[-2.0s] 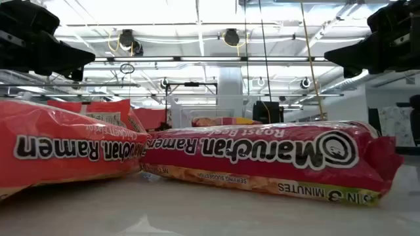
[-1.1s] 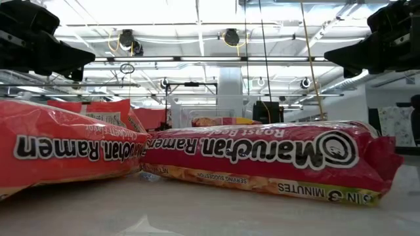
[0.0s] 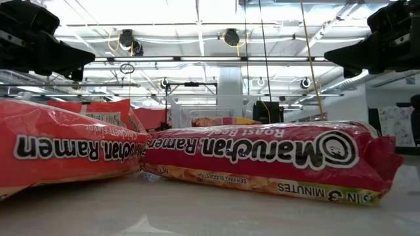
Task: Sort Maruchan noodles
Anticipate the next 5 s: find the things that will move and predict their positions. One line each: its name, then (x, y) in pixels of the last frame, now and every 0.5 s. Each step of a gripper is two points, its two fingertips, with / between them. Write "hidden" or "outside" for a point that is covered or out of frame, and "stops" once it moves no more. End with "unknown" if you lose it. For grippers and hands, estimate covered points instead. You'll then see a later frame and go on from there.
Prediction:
robot's left gripper: (93, 59)/(93, 58) (93, 58)/(93, 58) (93, 59)/(93, 58) (93, 58)/(93, 58) (93, 58)/(93, 58) (95, 55)/(95, 55) (95, 54)/(95, 54) (95, 57)/(94, 57) (98, 60)/(98, 60) (104, 38)/(104, 38) (126, 29)/(126, 29)
robot's right gripper: (325, 64)/(325, 64) (325, 64)/(325, 64) (325, 64)/(325, 64) (325, 64)/(325, 64) (325, 63)/(325, 63) (330, 37)/(330, 37) outside outside (284, 25)/(284, 25) (285, 45)/(285, 46) (292, 68)/(293, 69)

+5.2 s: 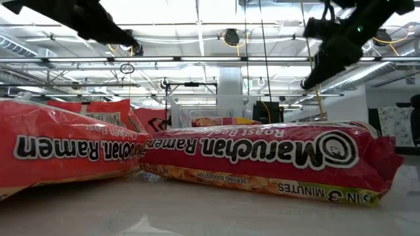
blue and yellow soy sauce ramen packet: hidden hidden hidden hidden hidden hidden hidden hidden hidden (275, 120) (262, 102)
robot's left gripper: (137, 44)/(137, 44) (151, 45)/(151, 45) (159, 33)/(159, 33) (160, 32)/(160, 32) (161, 31)/(161, 31) (160, 30)/(160, 30) (159, 27)/(159, 27) (159, 28)/(159, 28) (157, 33)/(157, 33) (157, 32)/(157, 32) (165, 37)/(165, 37)
robot's right gripper: (305, 87)/(304, 87) (321, 120)/(319, 117) (325, 142)/(324, 138) (316, 152)/(315, 146) (303, 137)/(303, 137) (291, 104)/(291, 104) (301, 132)/(300, 129) (298, 150)/(297, 144) (286, 136)/(286, 136) (271, 100)/(271, 100) (259, 74)/(259, 74)

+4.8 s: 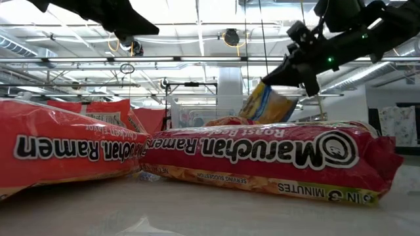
blue and yellow soy sauce ramen packet: (267, 108) (255, 92) (250, 72) (243, 68) (231, 68) (231, 59) (231, 61) (229, 73) (227, 73) (224, 79) (221, 87)
robot's left gripper: (159, 32)/(159, 32) (179, 41)/(179, 40) (200, 50)/(199, 40) (217, 58)/(216, 44) (220, 65)/(219, 51) (220, 65)/(218, 54) (219, 66)/(218, 60) (217, 77)/(217, 73) (214, 77)/(214, 73) (210, 83)/(210, 80) (208, 87)/(208, 85)
robot's right gripper: (261, 79)/(261, 79) (256, 57)/(256, 57) (254, 35)/(254, 35) (245, 30)/(245, 30) (234, 29)/(234, 29) (234, 22)/(234, 22) (235, 24)/(235, 24) (249, 24)/(251, 30) (245, 38)/(247, 46) (234, 50)/(235, 58) (225, 65)/(227, 70)

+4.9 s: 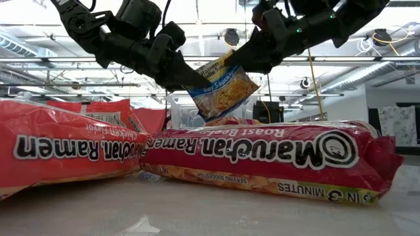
blue and yellow soy sauce ramen packet: (220, 87) (221, 87) (221, 86) (220, 85) (219, 82) (221, 67) (217, 49) (209, 74) (209, 97) (213, 104) (213, 106)
robot's left gripper: (208, 87)/(208, 84) (209, 85)/(209, 82) (208, 86)/(208, 83) (208, 86)/(210, 81) (193, 71)/(199, 66) (180, 54)/(186, 49) (180, 55)/(185, 50) stops
robot's right gripper: (225, 63)/(227, 69) (222, 76)/(223, 81) (223, 80)/(224, 82) (223, 80)/(224, 82) (220, 74)/(221, 77) (216, 57)/(219, 61) (221, 40)/(224, 44) (204, 73)/(207, 76) (208, 89)/(212, 92) (212, 97)/(216, 99) (209, 97)/(215, 99)

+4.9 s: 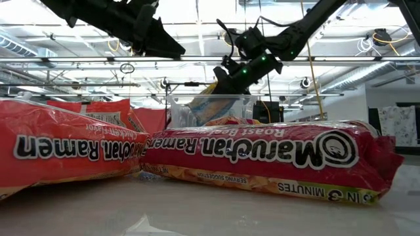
red and yellow roast beef ramen packet: (232, 125) (232, 125) (232, 125) (232, 125) (232, 125) (232, 125) (232, 125) (233, 125) (234, 125) (224, 122) (220, 113)
robot's left gripper: (180, 57)/(184, 53) (180, 58)/(184, 54) (177, 63)/(181, 60) (177, 63)/(180, 60) (179, 53)/(180, 47) (178, 45)/(176, 38) (178, 45)/(176, 39) (179, 48)/(178, 43) stops
robot's right gripper: (210, 97)/(215, 99) (208, 88)/(215, 91) (207, 58)/(212, 62) (234, 82)/(232, 86) (249, 102)/(247, 105) (259, 113)/(257, 115) (257, 125)/(256, 127) (256, 129)/(255, 131) (256, 131)/(256, 131) (239, 113)/(239, 113) (228, 91)/(228, 91)

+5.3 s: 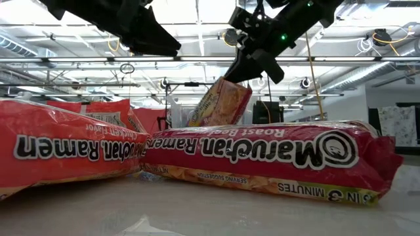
red and yellow roast beef ramen packet: (218, 108) (203, 92) (199, 74) (199, 62) (201, 64) (202, 61) (203, 58) (201, 63) (197, 73) stops
robot's left gripper: (177, 54)/(180, 47) (183, 61)/(186, 52) (192, 76)/(194, 66) (194, 71)/(192, 63) (194, 68)/(193, 64) (194, 69)/(193, 65) (196, 60)/(196, 58) (195, 64)/(195, 64) (192, 71)/(191, 71) (189, 77)/(189, 77) (190, 75)/(190, 74)
robot's right gripper: (223, 82)/(223, 82) (212, 60)/(212, 60) (204, 40)/(204, 40) (205, 30)/(205, 30) (206, 31)/(206, 31) (212, 12)/(214, 11) (222, 1)/(226, 10) (214, 24)/(219, 32) (205, 37)/(211, 45) (209, 38)/(215, 46) (200, 51)/(207, 58)

